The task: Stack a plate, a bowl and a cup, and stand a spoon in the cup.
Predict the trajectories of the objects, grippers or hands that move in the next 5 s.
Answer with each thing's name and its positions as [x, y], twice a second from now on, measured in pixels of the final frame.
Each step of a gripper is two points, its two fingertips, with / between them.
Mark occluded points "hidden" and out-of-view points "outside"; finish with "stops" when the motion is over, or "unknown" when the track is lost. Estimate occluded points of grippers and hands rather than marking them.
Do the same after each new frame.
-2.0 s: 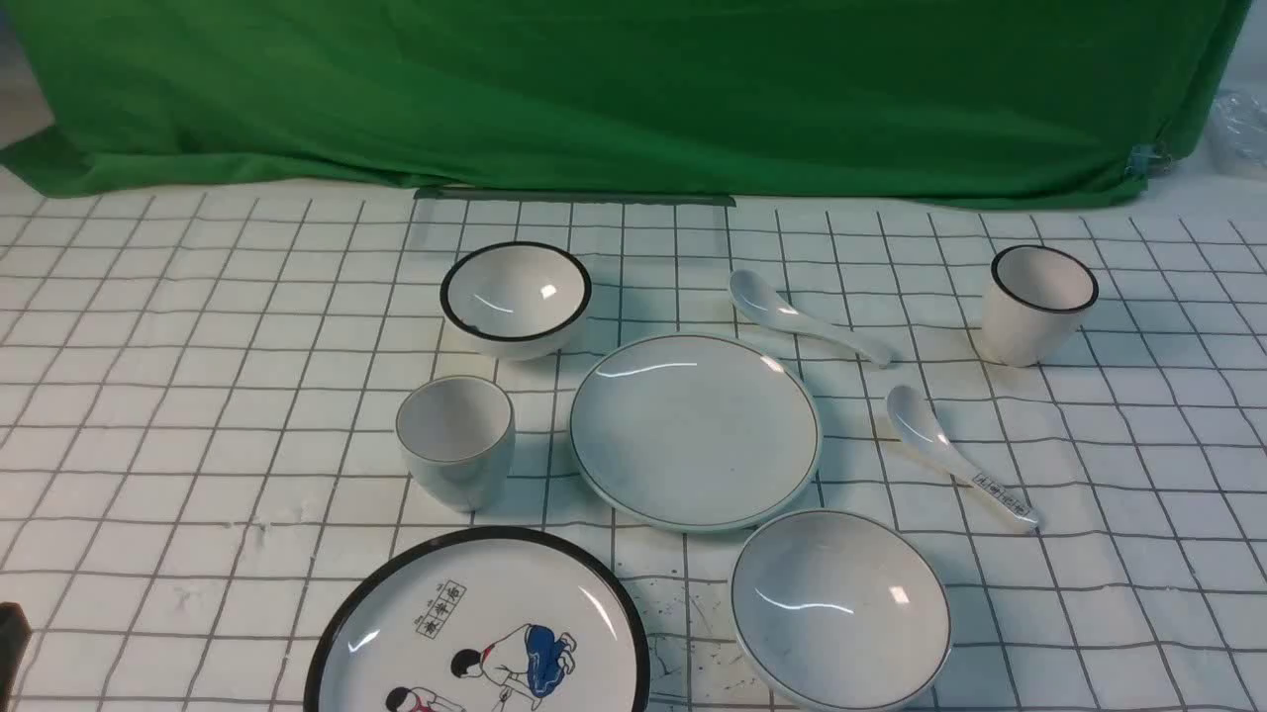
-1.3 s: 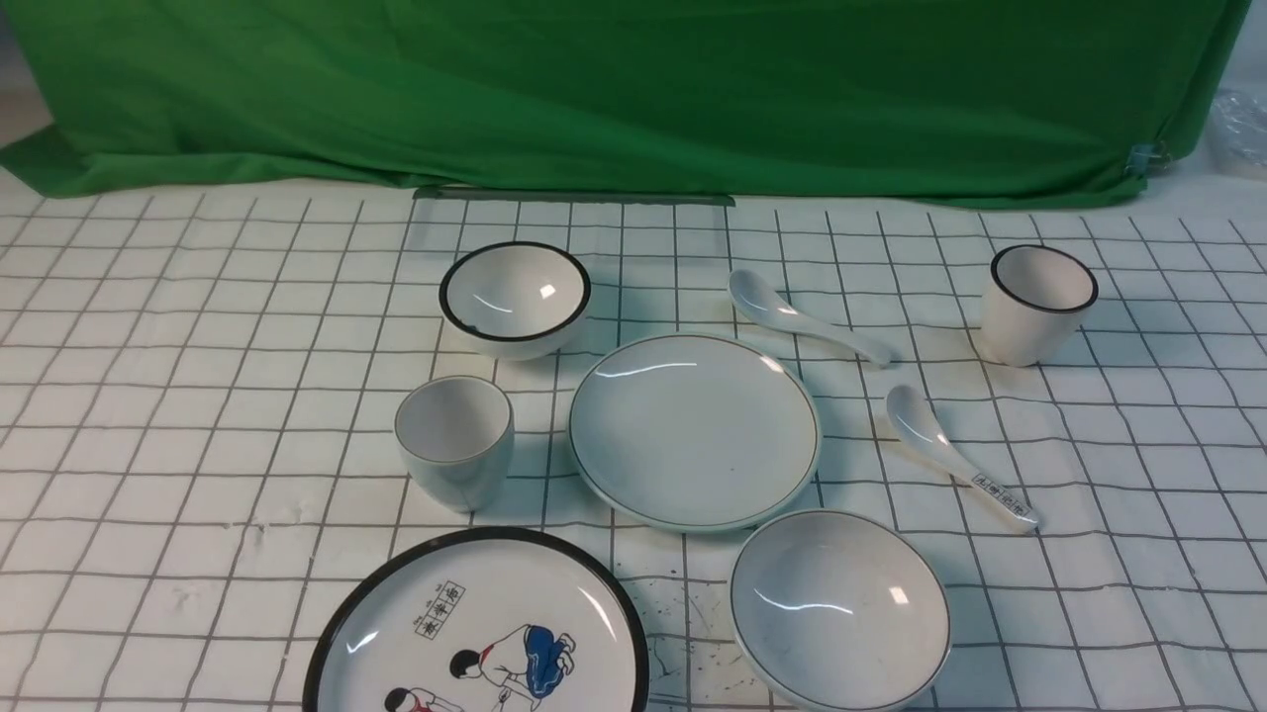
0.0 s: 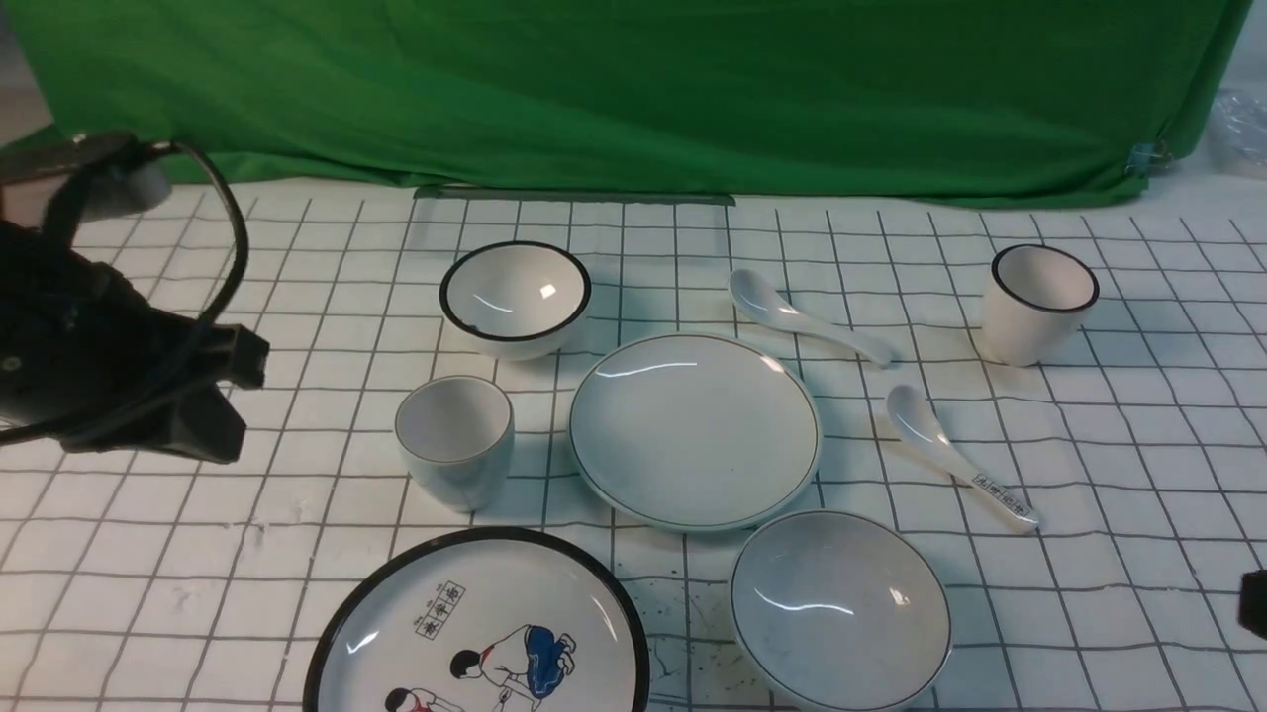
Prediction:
pale bowl with thin rim: [839, 609] [841, 611] [838, 611] [754, 388] [693, 405] stops
pale cup with thin rim: [455, 443] [455, 443] [455, 443] [455, 443] [455, 443] [455, 443] [455, 443] [472, 415] [567, 316] [682, 377] [687, 376]
robot's left gripper: [241, 455]/[242, 455] [240, 494]/[241, 494] [241, 497]/[241, 497] [262, 467]/[263, 467] [265, 473]/[266, 473] [372, 401]/[373, 401] [405, 387]/[450, 394] [420, 454]/[436, 457] [562, 322]/[568, 324] [657, 399]/[662, 401] [645, 380]/[694, 394]
robot's right gripper: outside [952, 543]/[1020, 525] [911, 598]/[936, 592] [842, 370]/[853, 369] [768, 383]/[778, 381] [773, 355]/[809, 348] [994, 182]/[1032, 167] [1048, 173]/[1090, 156] [1048, 171]/[1089, 155] [1035, 146]/[1077, 130] [968, 148]/[1005, 129]

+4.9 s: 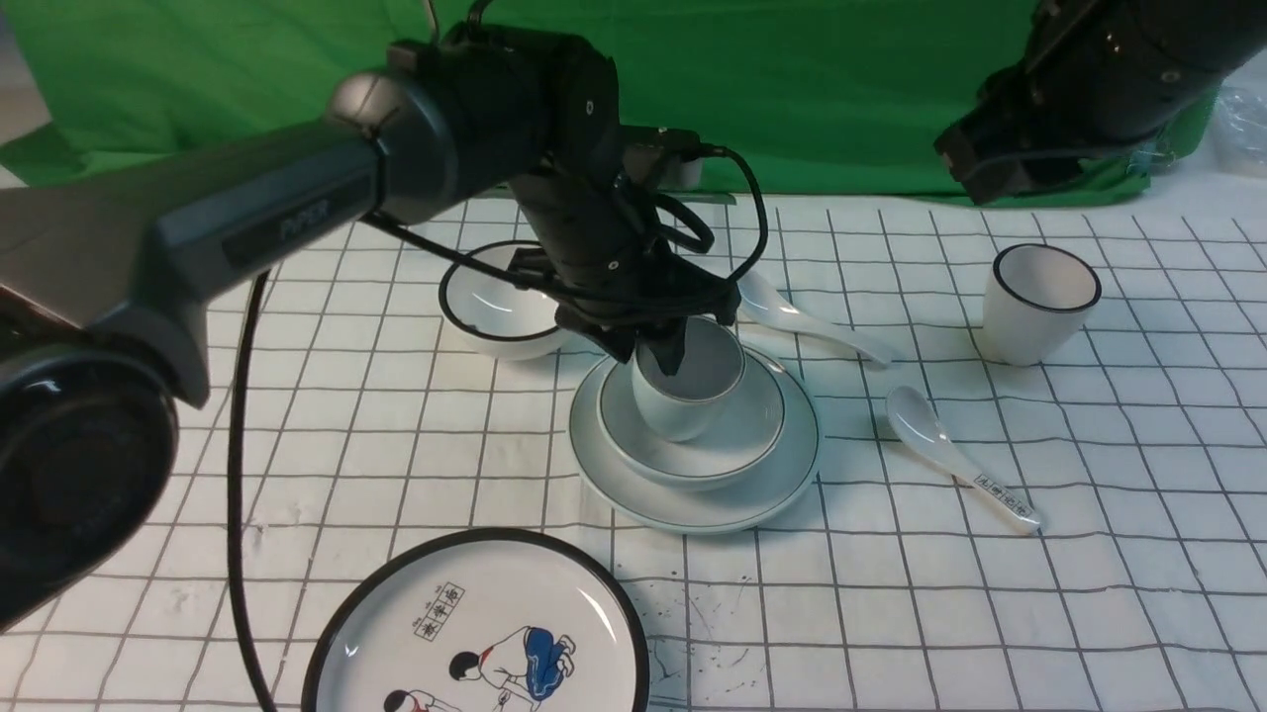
plain pale ceramic spoon: [804, 318] [804, 318] [804, 318] [823, 310] [867, 259] [824, 271] [718, 352] [725, 368] stops
robot's left gripper: [650, 383]/[689, 394] [621, 264]/[633, 268] [550, 165]/[550, 165] [549, 166]/[549, 166] [551, 167]/[551, 167] [493, 150]/[493, 150] [397, 248]/[397, 248] [394, 253]/[394, 253] [399, 238]/[399, 238] [384, 230]/[384, 230] [221, 320]/[221, 320]
robot's right gripper: [990, 165]/[1028, 147] [869, 258]/[915, 226] [824, 335]/[866, 305] [841, 350]/[875, 329] [906, 258]/[915, 253] [863, 298]/[872, 292] [802, 387]/[811, 379] [804, 398]/[814, 388] [766, 358]/[788, 340] [860, 17]/outside outside

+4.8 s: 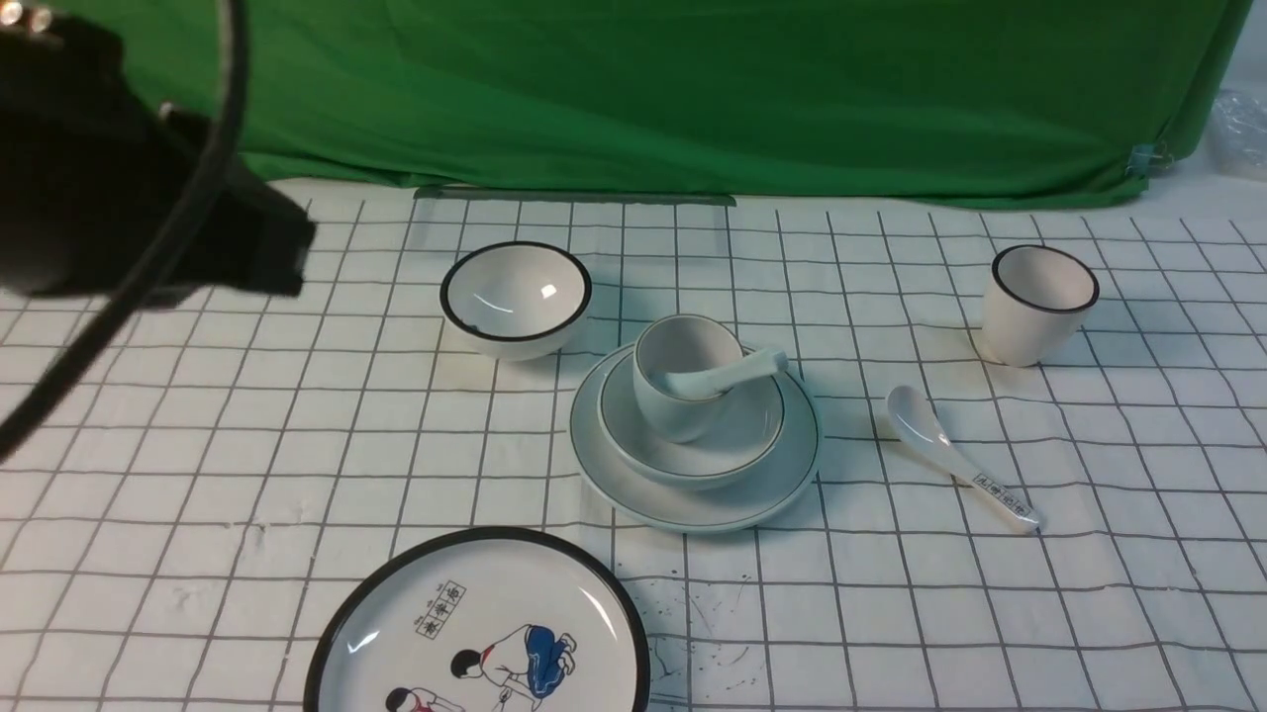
robot's left gripper: [300, 250]/[301, 250] [132, 446]/[132, 446] [165, 578]/[165, 578] [168, 551]/[168, 551] [81, 495]/[81, 495] [45, 624]/[45, 624] stops

